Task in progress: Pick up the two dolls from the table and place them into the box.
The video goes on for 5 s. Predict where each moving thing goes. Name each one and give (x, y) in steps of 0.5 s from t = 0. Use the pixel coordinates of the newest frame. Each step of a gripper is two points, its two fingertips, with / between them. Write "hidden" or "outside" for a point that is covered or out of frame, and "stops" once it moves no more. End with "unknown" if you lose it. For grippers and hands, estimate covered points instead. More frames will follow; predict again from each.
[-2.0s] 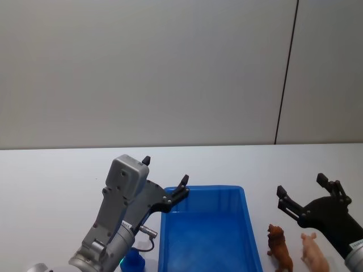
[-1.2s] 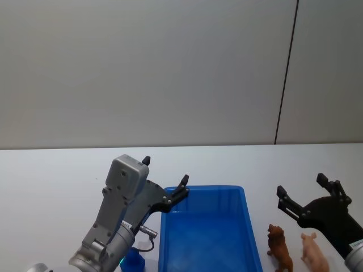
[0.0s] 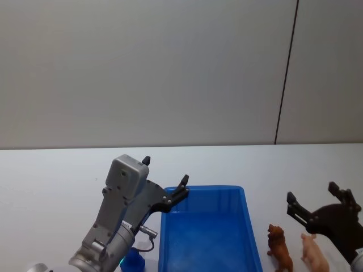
pink toy pig: (315, 255) (315, 255) (315, 255) (315, 255) (315, 255) (315, 250) (304, 231) (275, 203) (226, 241) (193, 261) (188, 264)
robot's right gripper: (289, 196)/(328, 185) (303, 217)/(342, 208) (307, 242)/(345, 234) (303, 256)/(340, 248) (309, 260)/(332, 255) (312, 260)/(326, 257) (304, 237)/(318, 233) (276, 210)/(290, 204) (230, 220)/(247, 211) (215, 227)/(244, 210) (239, 223)/(273, 207)

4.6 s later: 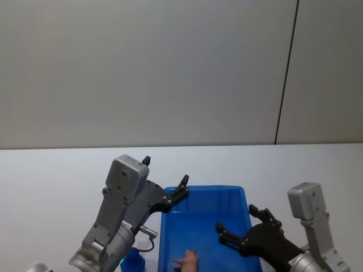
brown toy lion: (280, 249) (280, 249) (280, 249) (280, 249) (280, 249) (278, 231) (266, 199) (227, 207) (222, 241) stops
robot's right gripper: (217, 226)/(248, 209) (246, 224)/(280, 209) (268, 240)/(303, 227) (270, 259)/(304, 248) (272, 263)/(291, 256) (277, 242)/(287, 238) (265, 209)/(275, 205) (231, 205)/(242, 199) (218, 209)/(244, 197) (249, 206)/(284, 195) (271, 204)/(308, 195)

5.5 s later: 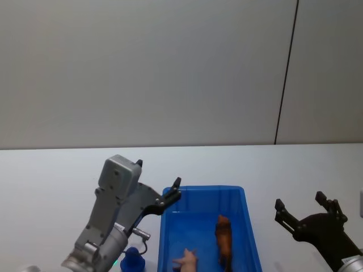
round blue toy with knob: (133, 262) (133, 262) (133, 262) (133, 262) (133, 263) (132, 264) (131, 264) (130, 260) (128, 248) (129, 229) (154, 215)
robot's left gripper: (139, 163)/(176, 180) (118, 181)/(154, 195) (103, 212)/(137, 225) (101, 228)/(135, 241) (107, 238)/(139, 251) (118, 246)/(138, 255) (129, 251)/(136, 254) (135, 250)/(139, 252) (127, 232)/(130, 233) (128, 214)/(130, 216) (155, 201)/(157, 202)

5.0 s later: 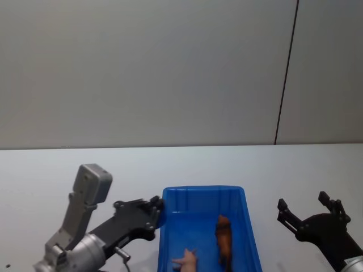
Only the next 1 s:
round blue toy with knob: (154, 215) (179, 230) (187, 228)
robot's left gripper: (155, 201)/(157, 202) (182, 194)/(195, 203) (186, 189)/(212, 209)

